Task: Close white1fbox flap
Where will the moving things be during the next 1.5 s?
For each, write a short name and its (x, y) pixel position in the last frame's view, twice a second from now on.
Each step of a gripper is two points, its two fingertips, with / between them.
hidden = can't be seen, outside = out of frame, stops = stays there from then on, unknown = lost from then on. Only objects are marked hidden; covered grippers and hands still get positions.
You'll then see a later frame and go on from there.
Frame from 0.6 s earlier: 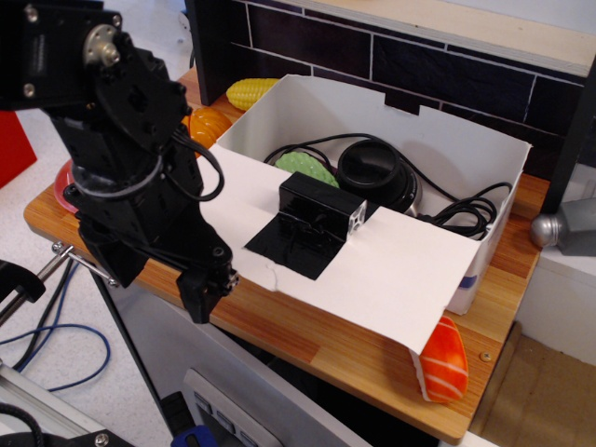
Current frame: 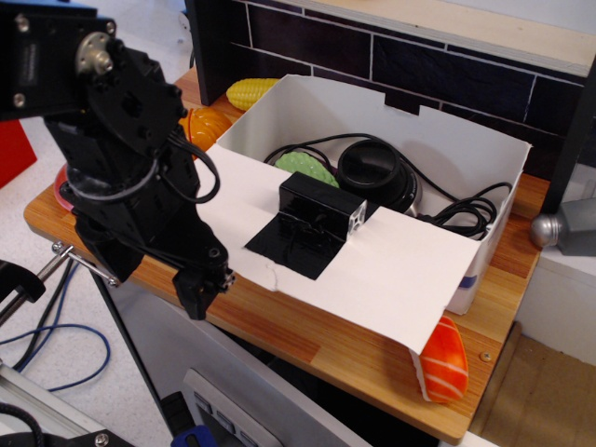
white box flap: (315, 242) (328, 225) (358, 174) (361, 128)
black robot gripper: (122, 281)/(197, 318) (126, 234)/(201, 274) (161, 133)/(233, 176) (211, 64)/(280, 108)

